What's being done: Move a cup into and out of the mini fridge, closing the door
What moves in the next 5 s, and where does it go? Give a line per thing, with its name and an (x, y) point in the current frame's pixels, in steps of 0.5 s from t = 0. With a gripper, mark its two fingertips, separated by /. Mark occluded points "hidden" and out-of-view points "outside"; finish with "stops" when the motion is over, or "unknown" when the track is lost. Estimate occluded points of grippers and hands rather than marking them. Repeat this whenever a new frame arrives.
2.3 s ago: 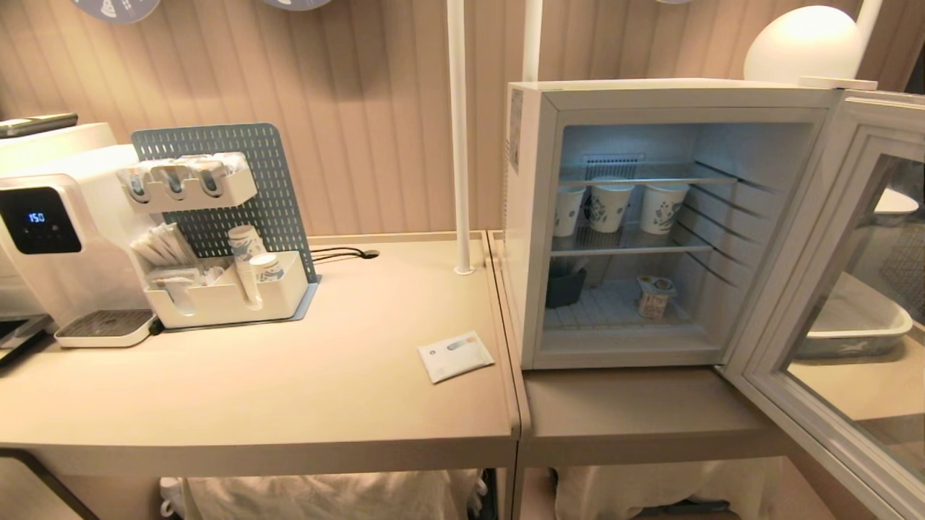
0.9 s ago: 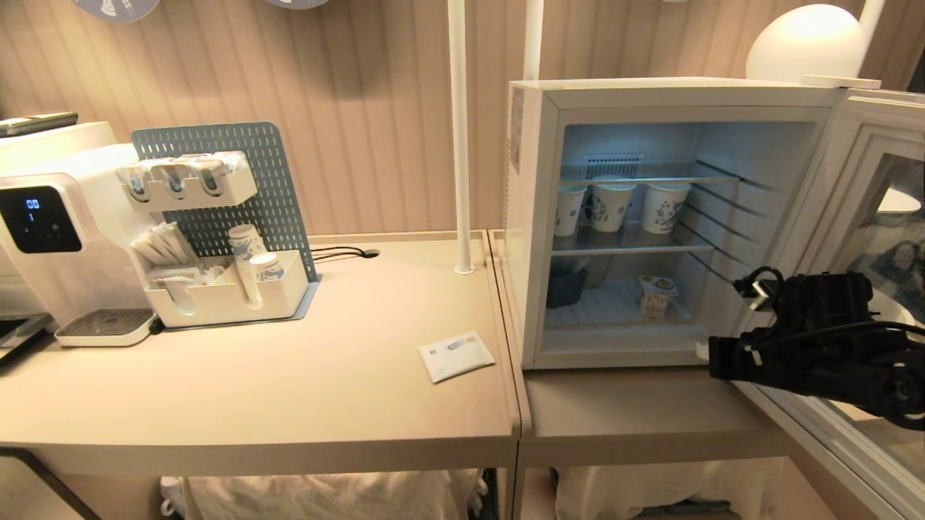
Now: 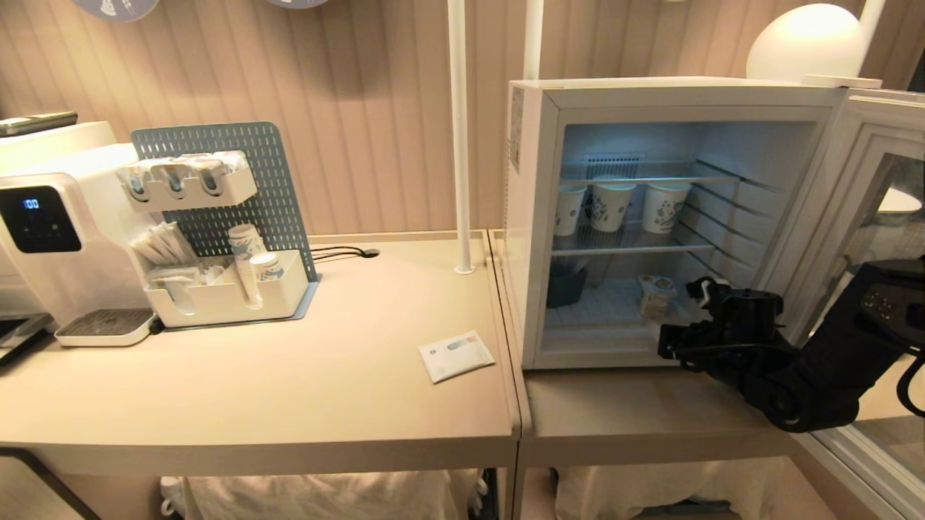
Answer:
small white yogurt cup: (656, 296) (656, 296) (656, 296) (656, 296) (662, 298) (674, 309) (706, 318) (768, 316) (863, 337) (919, 355) hidden
robot's right gripper: (657, 337)/(692, 339) (639, 324)/(687, 327) (628, 311)/(678, 314) (634, 305)/(679, 308) (648, 311)/(665, 313) (655, 323)/(673, 324) (677, 335)/(697, 336) (724, 334)/(749, 334) (795, 361)/(822, 359) outside outside

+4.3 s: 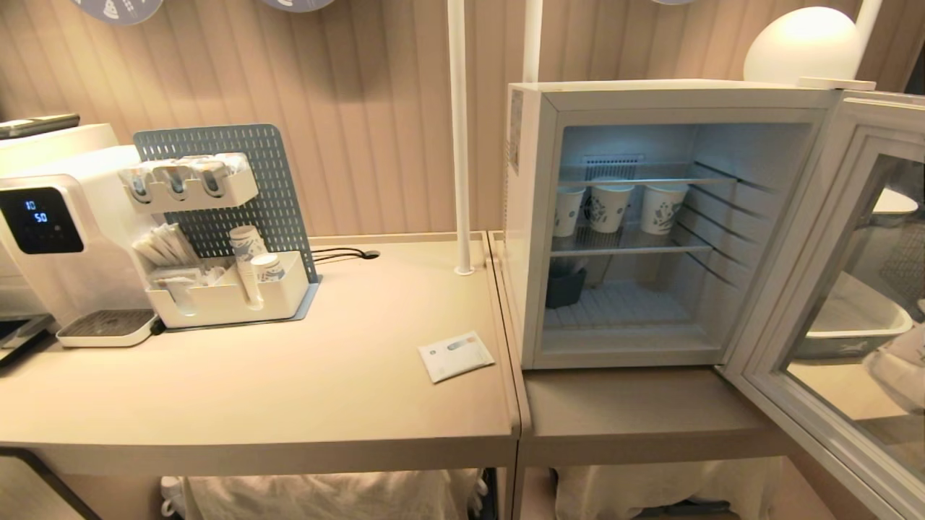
glass-paneled mini fridge door: (864, 300) (864, 300) (864, 300) (865, 301) (876, 306) (889, 318) (903, 332) (916, 357) hidden hidden hidden
robot's right gripper: (867, 372)/(895, 370) outside outside outside outside outside outside outside outside outside outside

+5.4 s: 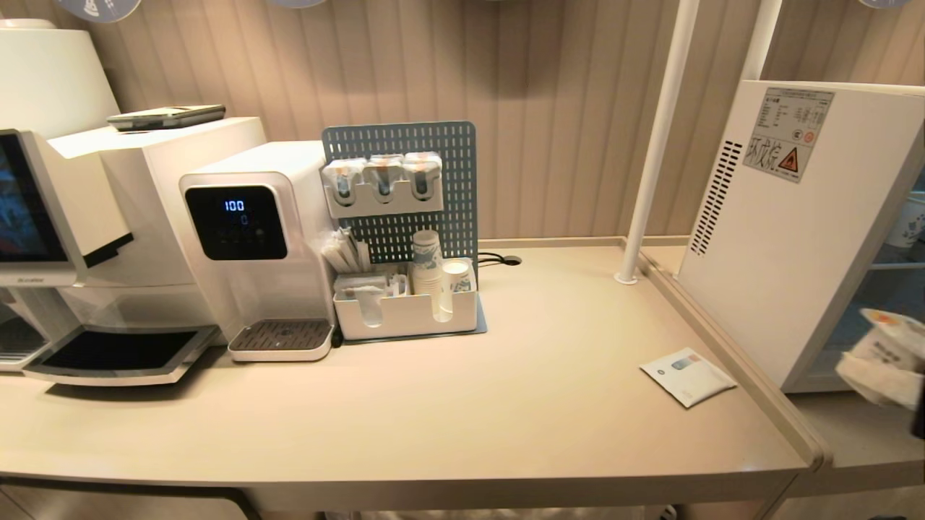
small white yogurt cup: (892, 347) (804, 342) (716, 337) (646, 335) (646, 340) stops
robot's right gripper: (841, 380)/(871, 382) (675, 366)/(696, 366) (639, 330)/(658, 330) (635, 347)/(654, 347) (630, 350)/(661, 349) (622, 347)/(670, 346) (638, 319)/(699, 320) (748, 280)/(789, 282) outside outside outside

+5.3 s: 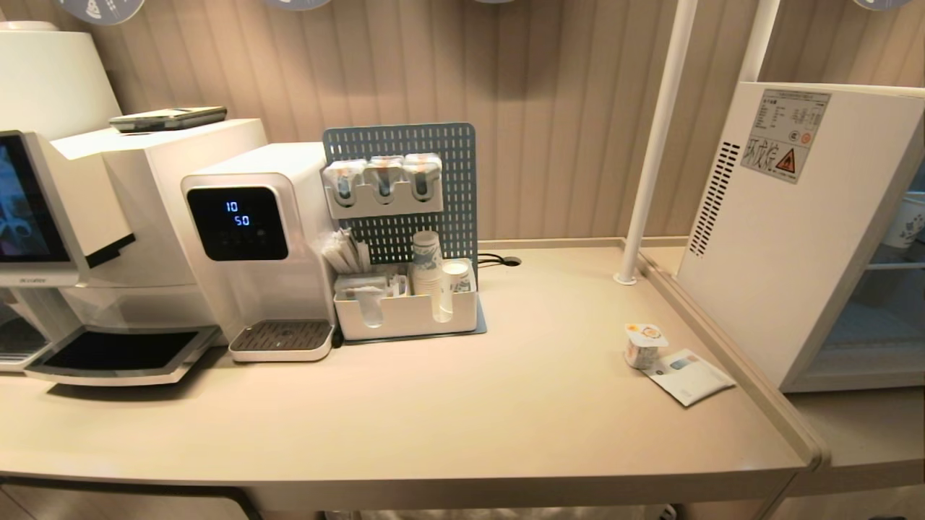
small white yogurt cup: (646, 345) (646, 345) (646, 345) (646, 345) (628, 321) (610, 309) (570, 311) (522, 312) (474, 313) (425, 315) (378, 317)
glass-paneled mini fridge door: hidden hidden hidden hidden hidden (916, 334) (904, 319) (889, 306) (874, 292) (847, 289) (811, 289)

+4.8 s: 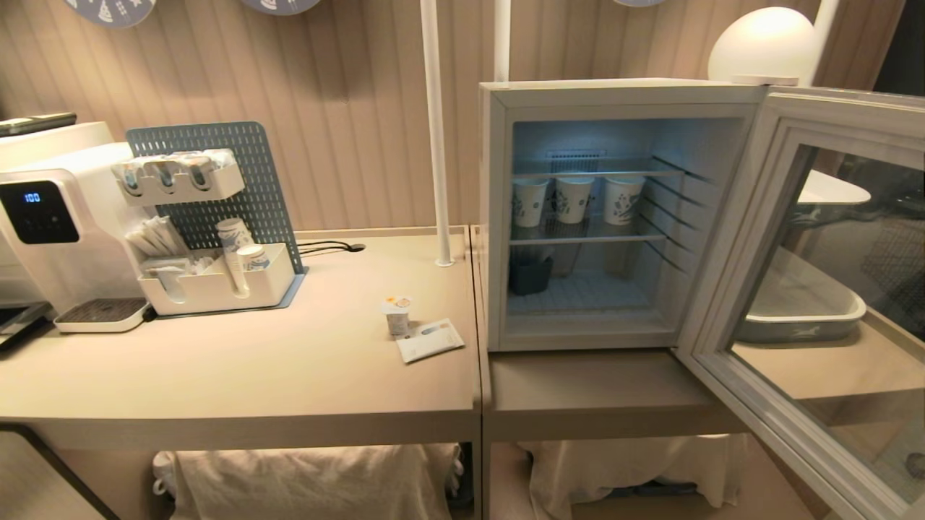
small white yogurt cup: (396, 316) (349, 318) (308, 319) (292, 319) stops
glass-paneled mini fridge door: (828, 289) (787, 291) (752, 294) (734, 296) (734, 296) (699, 297) (614, 290) (505, 250) (468, 237) stops
robot's right gripper: outside outside outside outside outside (793, 297)/(792, 298) (619, 304)/(619, 305) (458, 272)/(460, 272) (505, 255)/(507, 255) outside outside

